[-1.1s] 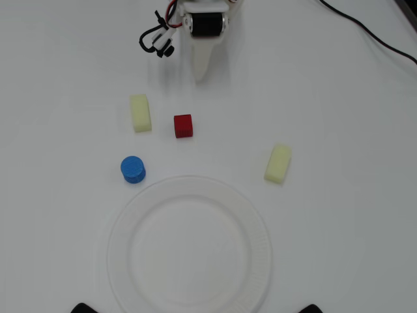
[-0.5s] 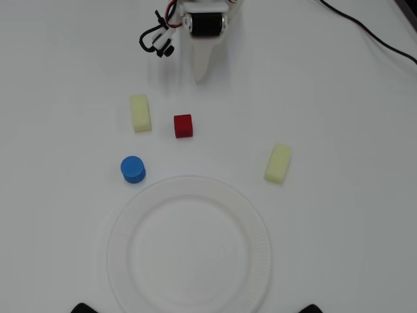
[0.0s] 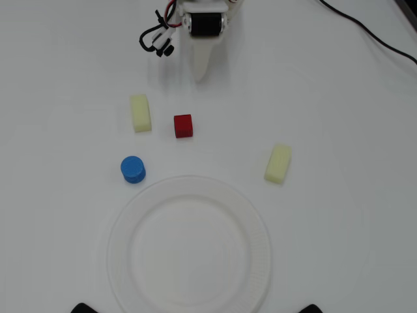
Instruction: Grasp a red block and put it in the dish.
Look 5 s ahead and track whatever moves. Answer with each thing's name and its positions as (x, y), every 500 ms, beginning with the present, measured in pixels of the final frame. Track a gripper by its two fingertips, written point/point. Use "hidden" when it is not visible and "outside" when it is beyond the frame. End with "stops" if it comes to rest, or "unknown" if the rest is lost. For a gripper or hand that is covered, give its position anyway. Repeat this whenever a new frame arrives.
red cube: (183, 126) (183, 126) (183, 126) (183, 126) (183, 126) (178, 125) (171, 123) (166, 122) (167, 120) (169, 123) (160, 141)
white robot gripper: (198, 81)/(197, 78) (192, 74)/(192, 72) (191, 94)/(187, 86) (192, 120)/(181, 106) (193, 147)/(176, 126) (189, 151)/(170, 129) (184, 151)/(164, 128) (179, 149)/(159, 126) (173, 146)/(161, 124) (171, 141)/(164, 126) (159, 157)/(156, 145)

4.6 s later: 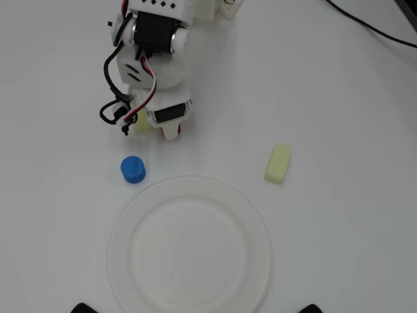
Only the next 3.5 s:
red cube: (170, 124) (157, 145) (147, 167) (177, 199) (183, 211) (186, 215) (186, 211) (186, 209)
pale yellow block: (142, 114) (137, 115) (133, 116) stops
white plate: (189, 252) (189, 252) (189, 252) (189, 252) (188, 251) (186, 248) (185, 244) (184, 241)
white robot gripper: (171, 140)/(165, 127) (156, 161)/(154, 149) (144, 185)/(145, 174) (177, 219)/(175, 205) (191, 227)/(180, 207) (201, 198)/(185, 176) (209, 143)/(190, 123) (215, 100)/(194, 82)

